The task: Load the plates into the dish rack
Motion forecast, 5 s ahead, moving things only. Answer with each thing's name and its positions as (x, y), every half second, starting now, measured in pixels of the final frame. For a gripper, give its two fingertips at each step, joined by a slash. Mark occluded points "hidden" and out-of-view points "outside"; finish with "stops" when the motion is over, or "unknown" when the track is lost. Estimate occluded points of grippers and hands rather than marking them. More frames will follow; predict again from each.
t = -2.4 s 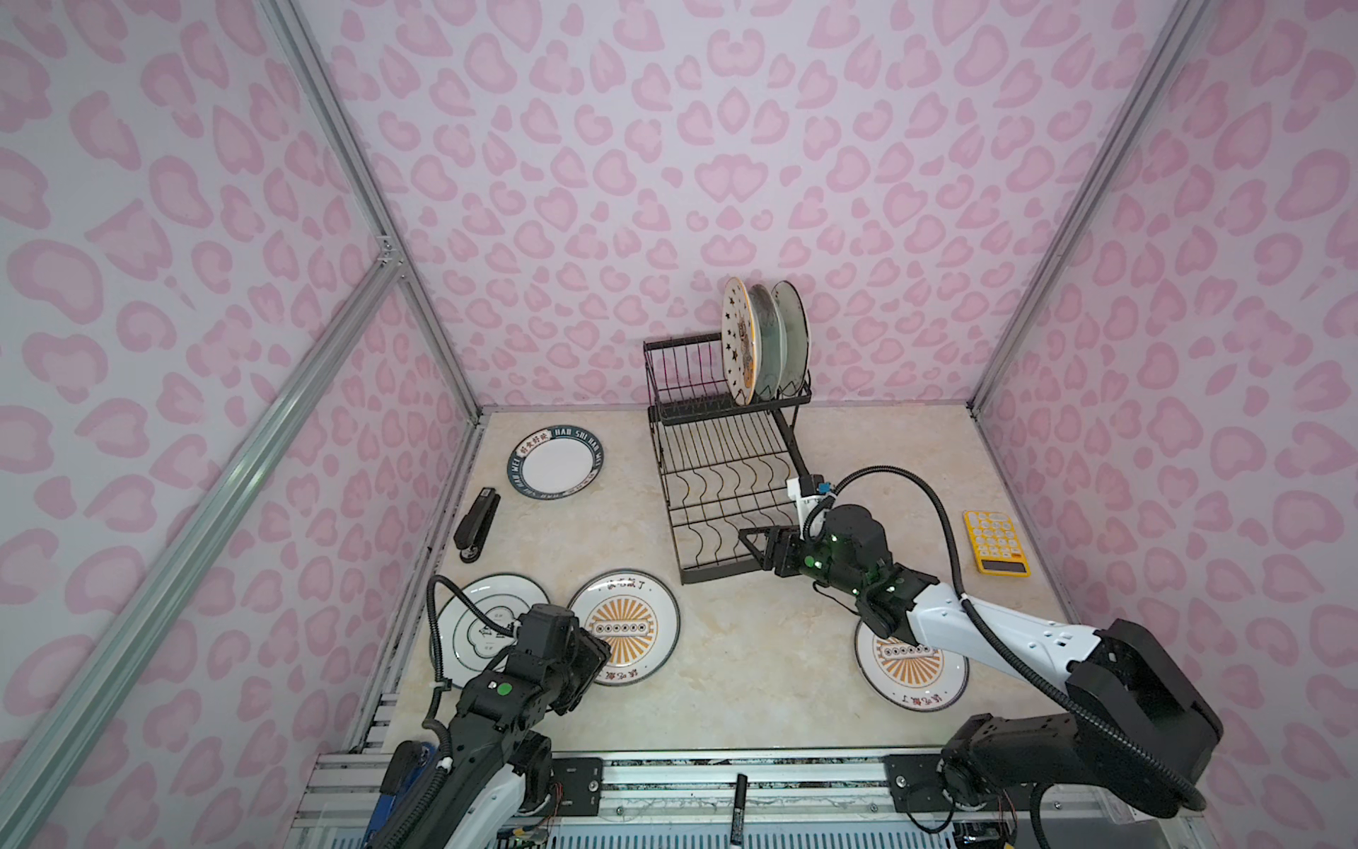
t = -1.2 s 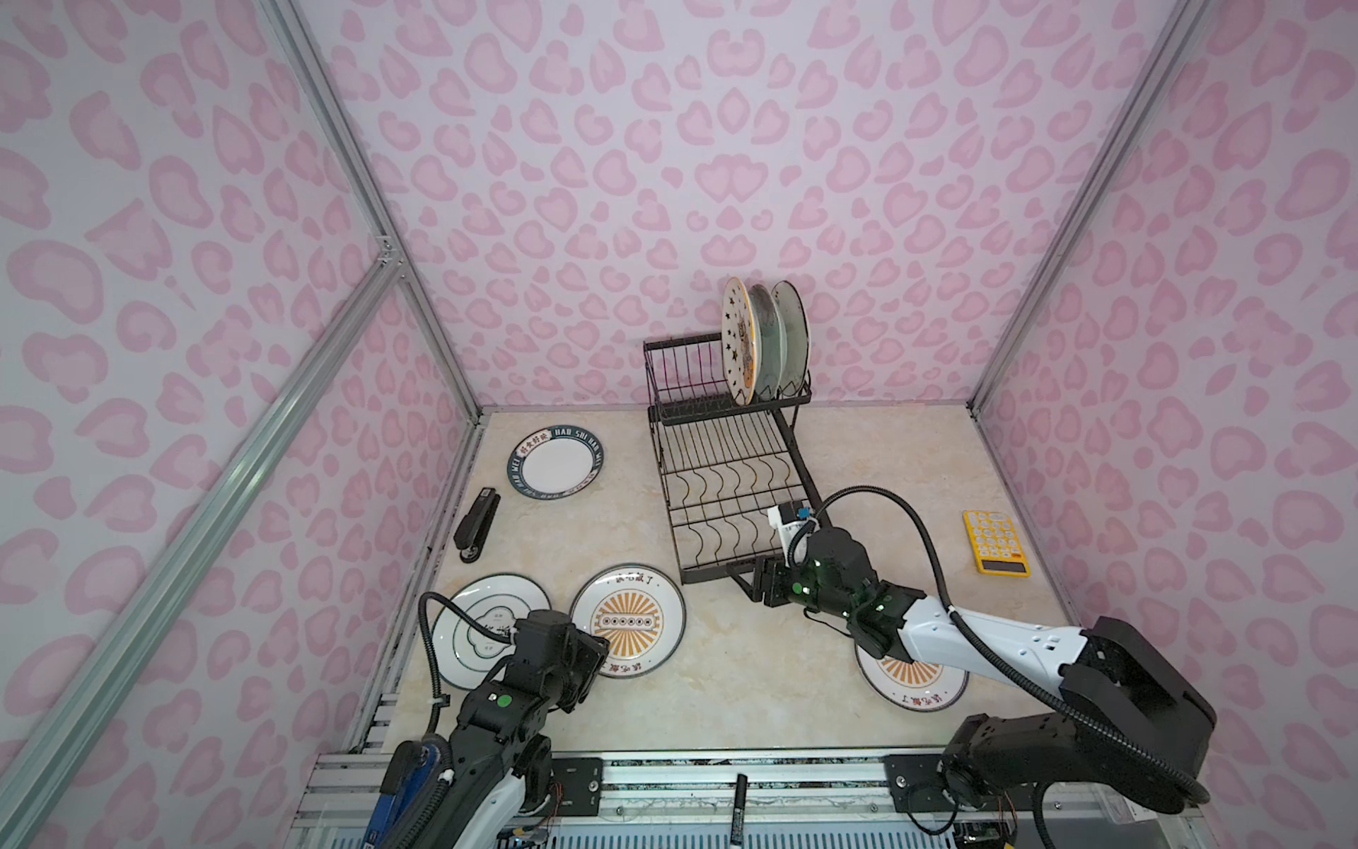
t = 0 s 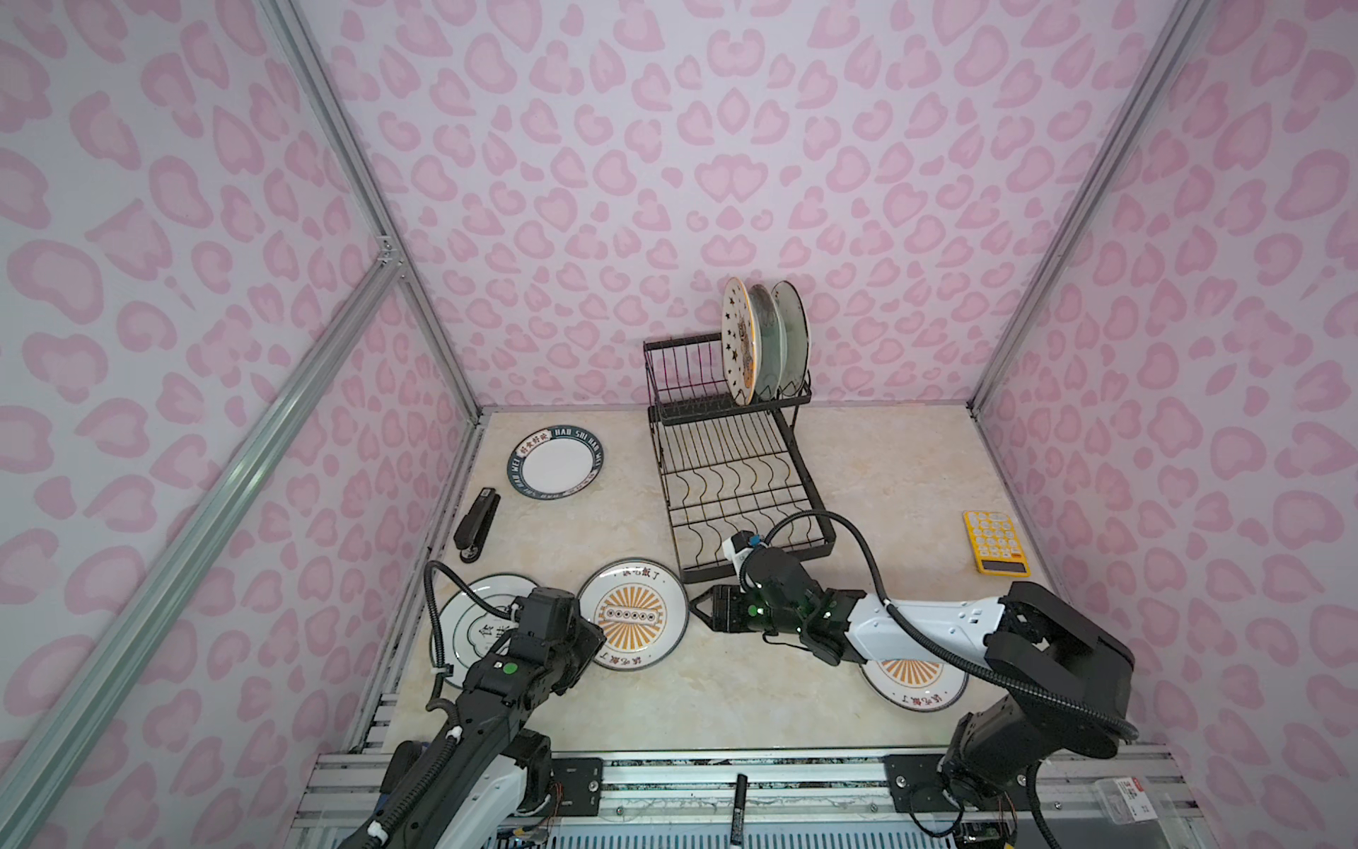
white plate with orange sunburst: (630, 613) (630, 613) (628, 613) (621, 612) (615, 610) (615, 602) (624, 590) stops
robot's left gripper: (584, 652)/(600, 629) (584, 659)/(600, 635) (589, 662)/(604, 637) (589, 675)/(606, 647) (591, 664)/(607, 637) (585, 652)/(600, 627) (587, 632)/(601, 611) (589, 634)/(601, 615) (590, 635)/(599, 622) (593, 620)/(595, 616) (590, 616)/(592, 612)
robot's right gripper: (692, 605)/(713, 605) (682, 613)/(703, 615) (669, 617)/(690, 619) (658, 613)/(678, 615) (652, 611)/(671, 613) (654, 606)/(672, 606) (669, 581)/(685, 580) (676, 606)/(693, 607) stops

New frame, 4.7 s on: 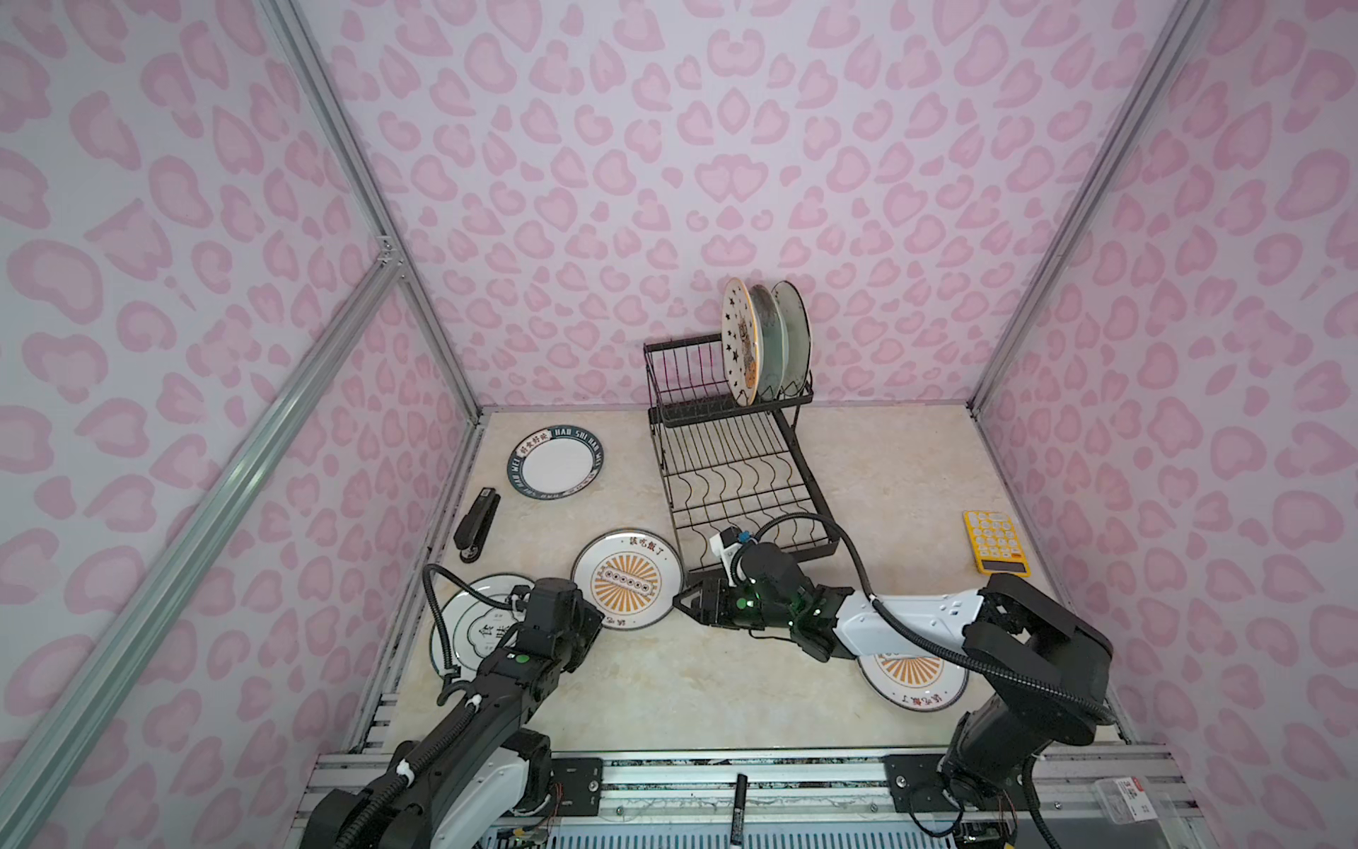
white plate with orange sunburst: (628, 577) (620, 582) (614, 565) (620, 545) (654, 520) (666, 519) (666, 514) (670, 506) (690, 455) (706, 405) (706, 362)
robot's left gripper: (594, 619)/(596, 615) (583, 614)/(585, 611) (570, 597)/(572, 594) (578, 574)/(580, 572) (606, 547)/(608, 545) (619, 543)/(621, 541) (621, 542)/(622, 540) (618, 545)/(629, 536) (614, 545)/(631, 533) (614, 551)/(631, 540) (613, 556)/(630, 545)
robot's right gripper: (674, 601)/(690, 604) (681, 586)/(697, 588) (700, 557)/(716, 558) (711, 532)/(729, 534) (704, 525)/(723, 527) (702, 519)/(710, 520) (706, 513)/(707, 513) (711, 509)/(712, 509) (732, 483)/(733, 483) (752, 391)/(753, 390) (742, 315)/(744, 315)

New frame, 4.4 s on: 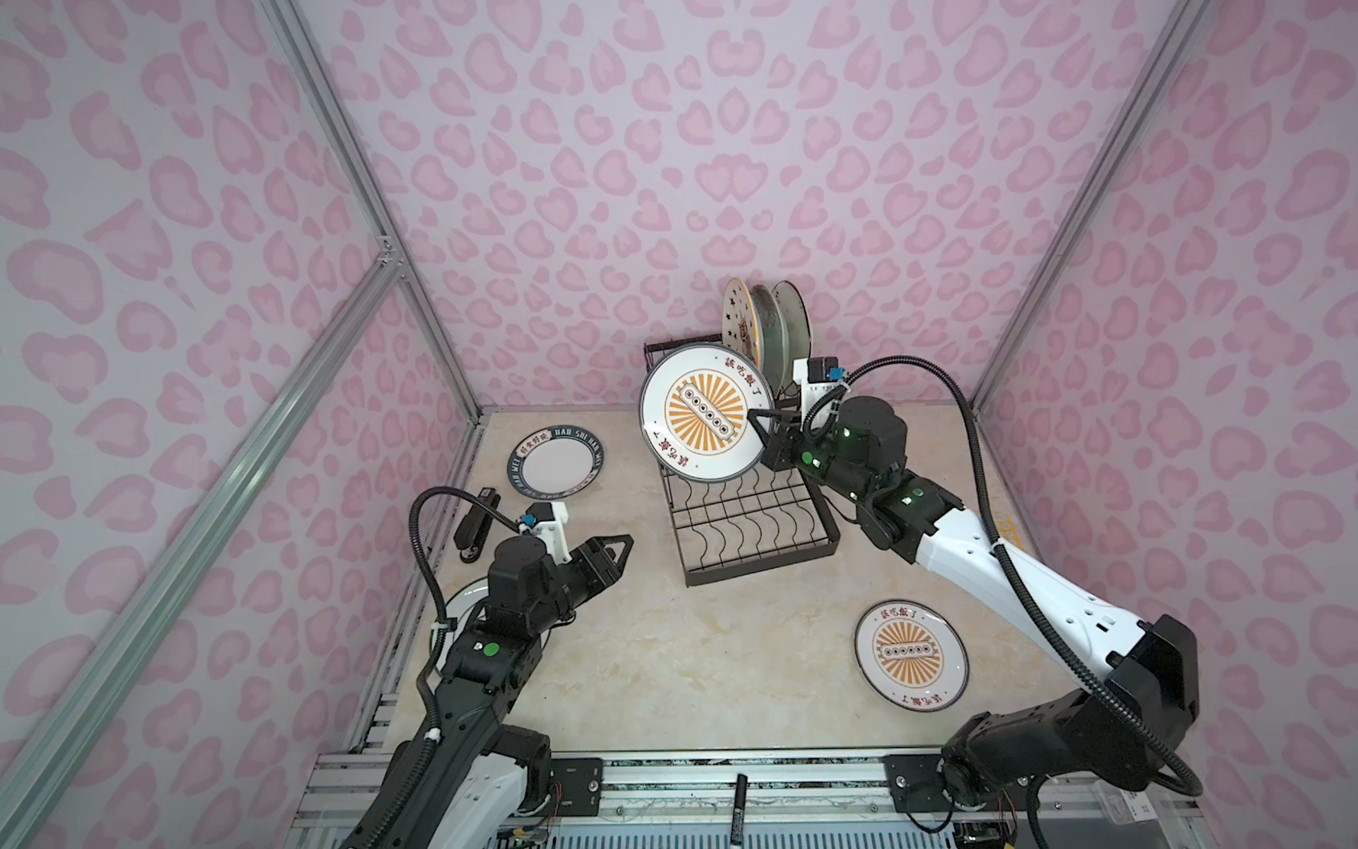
white plate with orange sunburst: (707, 414) (706, 371) (705, 327) (707, 321) (710, 334) (713, 339) (717, 344) (722, 347) stops
robot's left gripper: (614, 551)/(631, 539) (614, 556)/(630, 545) (612, 559)/(628, 547) (613, 562)/(629, 550) (613, 563)/(629, 551) (614, 565)/(630, 553) (614, 566)/(629, 554) (613, 567)/(630, 554) (610, 567)/(628, 553) (605, 545)/(627, 531) (617, 509)/(640, 494)
robot's right gripper: (750, 413)/(752, 413) (746, 323)/(748, 322) (731, 304)/(733, 303) (735, 316)/(737, 316) (736, 326)/(738, 326) (739, 331)/(741, 331) (739, 341)/(741, 341) (729, 348)/(746, 346) (733, 324)/(766, 321) (788, 355)/(829, 352) (800, 472)/(834, 472)

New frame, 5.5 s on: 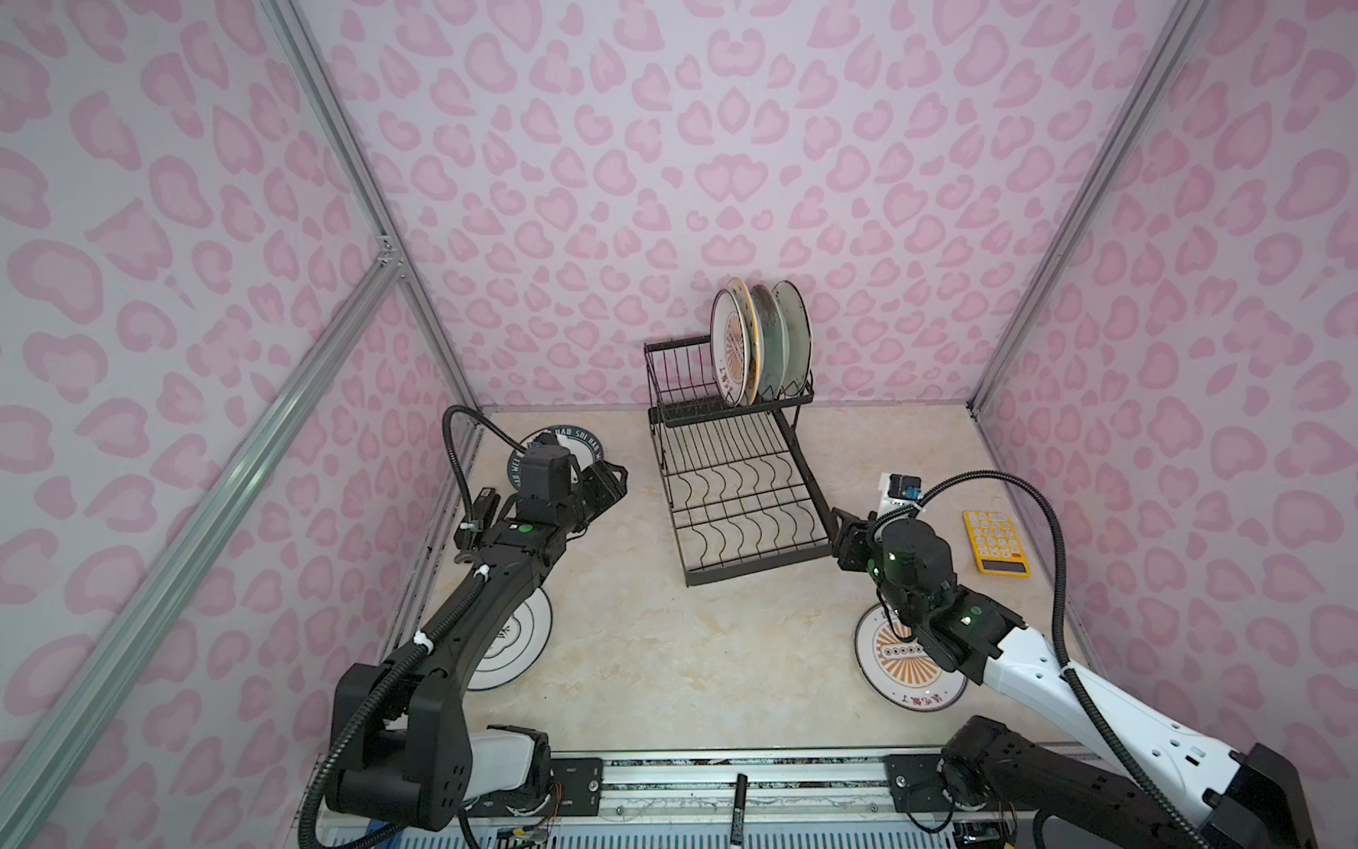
robot's left gripper: (603, 488)/(624, 471) (558, 510)/(576, 487) (544, 532)/(558, 507) (548, 523)/(557, 498) (547, 510)/(553, 490) (547, 503)/(551, 488) (549, 499)/(551, 492) (551, 494)/(552, 490) stops
robot's right gripper: (833, 511)/(867, 515) (845, 519)/(878, 524) (846, 521)/(878, 527) (851, 520)/(883, 526) (860, 524)/(893, 530) (866, 522)/(898, 529) (871, 521)/(903, 528) (872, 519)/(904, 526) (862, 512)/(893, 518) (852, 513)/(883, 518) (838, 507)/(869, 512)

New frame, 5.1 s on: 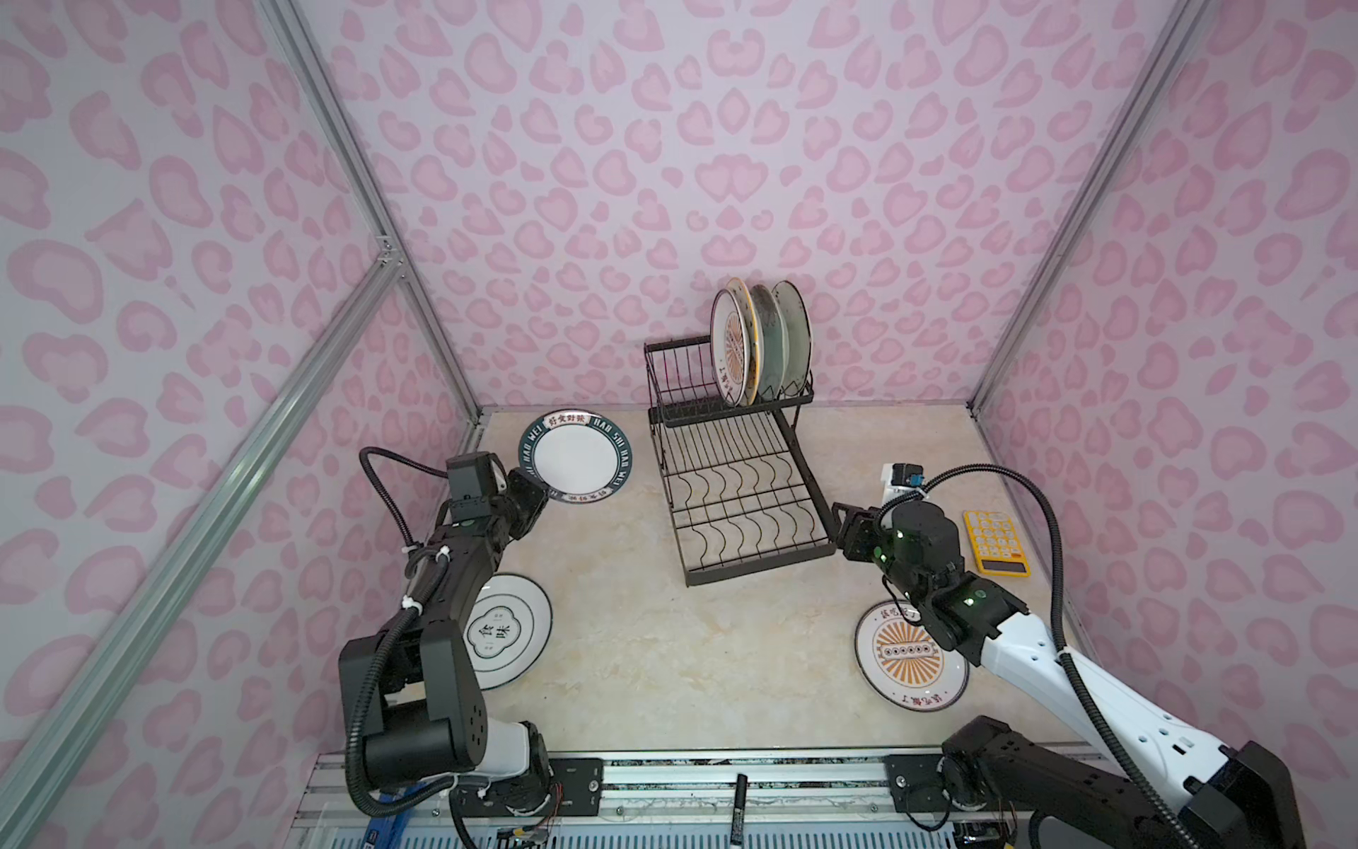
white plate with dark green lettered rim: (575, 456) (581, 450) (590, 431) (615, 420) (675, 450) (715, 469) (726, 467) (732, 469) stops
robot's left gripper: (546, 487)/(547, 485) (547, 483)/(548, 480) (551, 465)/(553, 463) (569, 453)/(571, 451) (624, 472)/(626, 471) (664, 487)/(665, 486) (675, 485)/(677, 484) (681, 486)/(683, 485) stops
robot's right gripper: (835, 506)/(866, 511) (822, 501)/(854, 505) (818, 495)/(850, 498) (808, 490)/(839, 492) (798, 471)/(825, 471) (782, 472)/(810, 472) (776, 472)/(803, 472) (771, 472)/(795, 472) (768, 473)/(787, 473) (774, 473)/(779, 473) (778, 469)/(779, 469)

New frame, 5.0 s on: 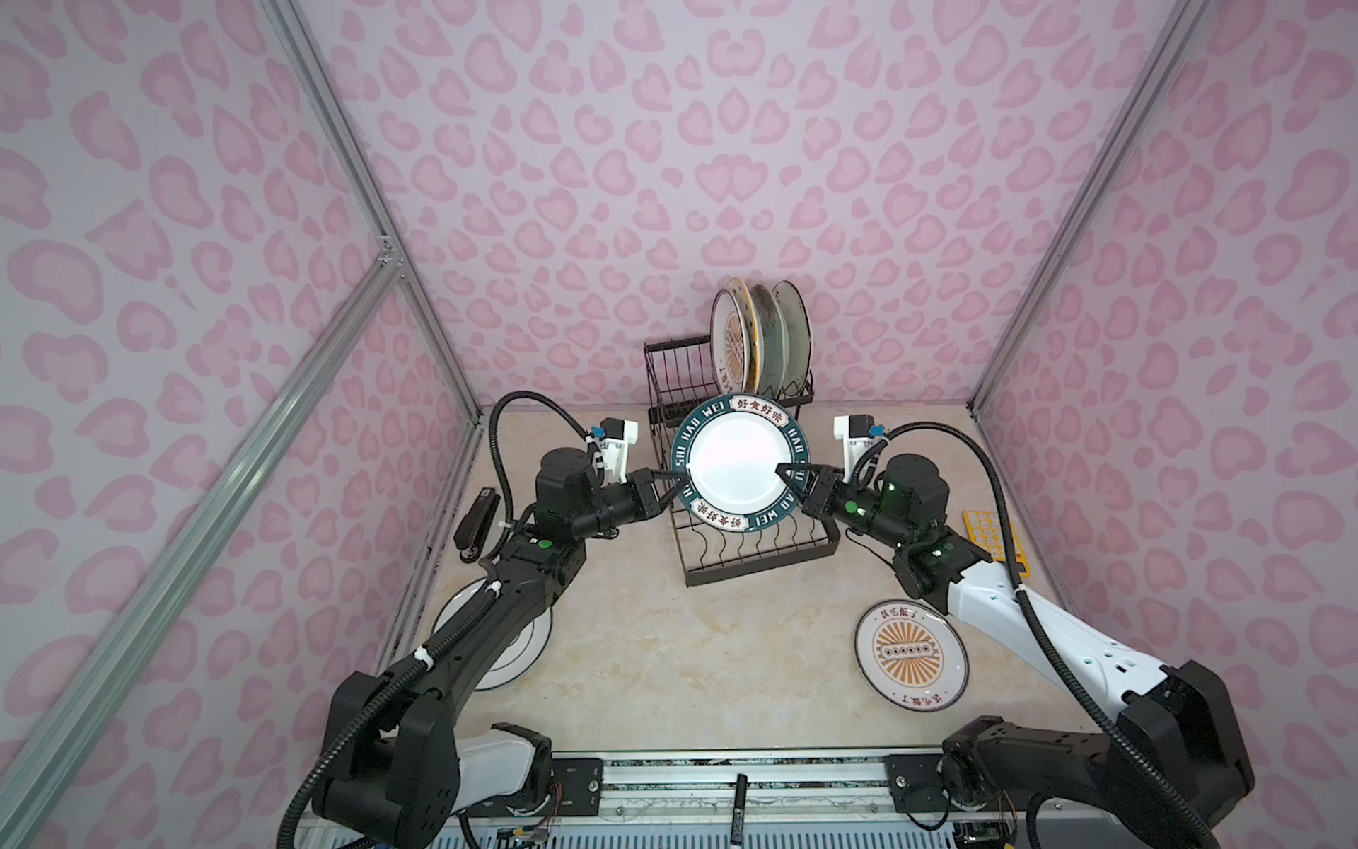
white plate with dark green lettered rim: (738, 461) (743, 467) (749, 450) (702, 368) (699, 357) (696, 347) (694, 338) (698, 342) stops
robot's left gripper: (688, 479)/(690, 479) (682, 480)/(697, 475) (638, 491)/(665, 486) (607, 508)/(639, 502) (603, 517)/(636, 511) stops
robot's right gripper: (778, 469)/(779, 469) (782, 471)/(783, 471) (788, 453)/(789, 453) (742, 364)/(744, 364) (721, 319)/(723, 319) (710, 328)/(713, 328) (721, 335)/(723, 335) (724, 337)/(726, 337) (723, 344)/(726, 344) (722, 351)/(724, 351) (716, 353)/(724, 353)

